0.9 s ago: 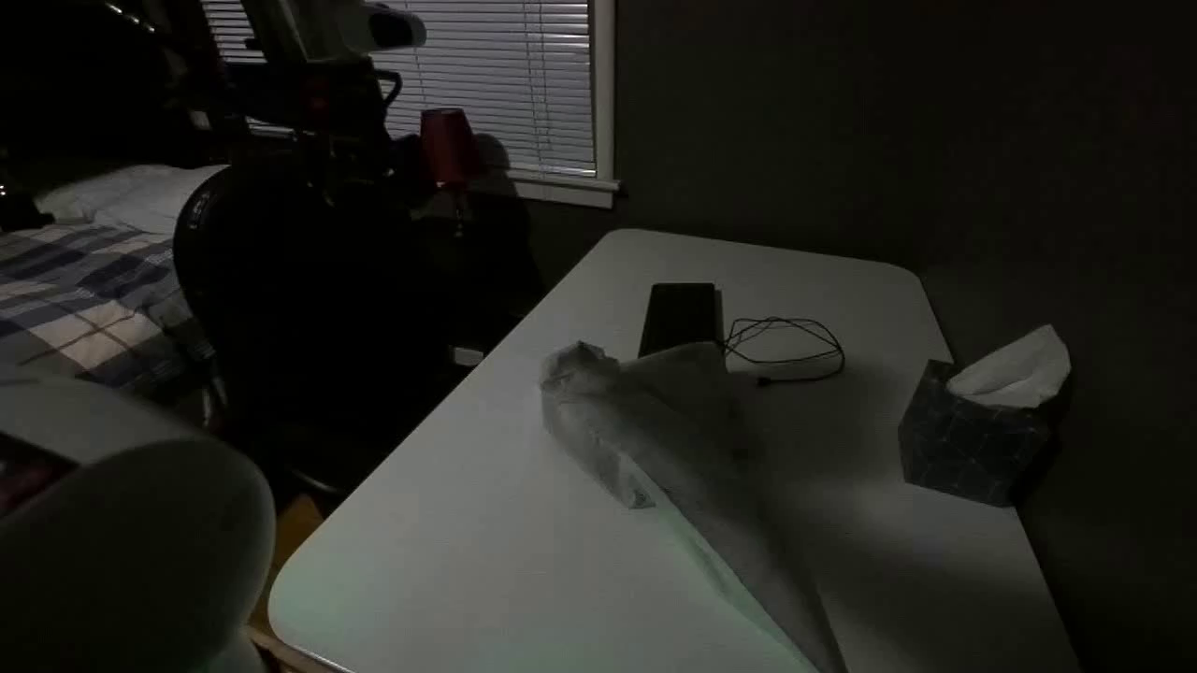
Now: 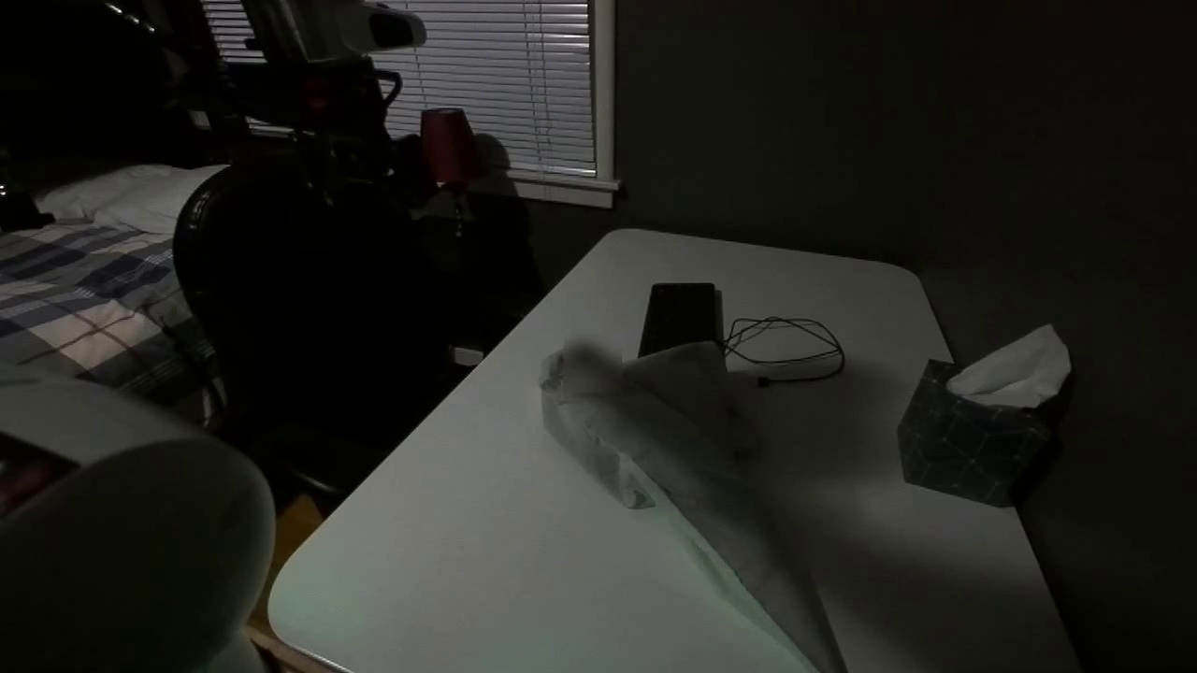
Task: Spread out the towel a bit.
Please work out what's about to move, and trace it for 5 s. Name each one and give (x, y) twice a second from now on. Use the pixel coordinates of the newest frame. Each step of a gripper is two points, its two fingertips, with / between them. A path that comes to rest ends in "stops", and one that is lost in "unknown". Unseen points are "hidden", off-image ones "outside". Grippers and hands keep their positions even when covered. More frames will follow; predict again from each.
white towel: (686, 467) (686, 467) (686, 467) (686, 467) (686, 467) (686, 467) (686, 466) (676, 456) (640, 427) (615, 412) (635, 454)
gripper: (421, 238)/(359, 229) (424, 238)/(361, 229) (510, 262)/(453, 263) (531, 306)/(483, 307) (564, 348)/(523, 348) (573, 382)/(554, 383) (564, 379)/(563, 379) (573, 319)/(572, 320) (622, 185)/(621, 186) (640, 150)/(639, 151) (736, 223)/(736, 224)

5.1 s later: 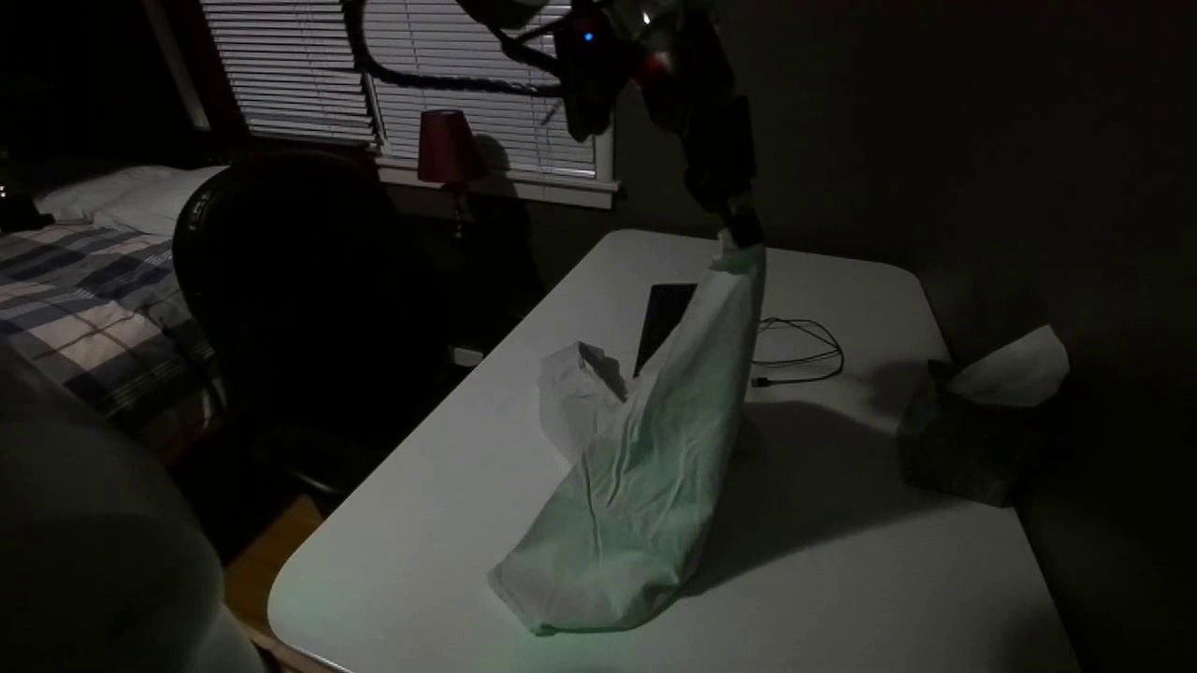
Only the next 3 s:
white towel: (638, 460) (660, 471) (686, 488) (694, 489) stops
gripper: (757, 243)/(756, 243) (864, 388)/(864, 388) (913, 486)/(913, 485) (936, 496)/(930, 491) (915, 381)/(874, 396) (875, 314)/(807, 338) (819, 293)/(741, 314)

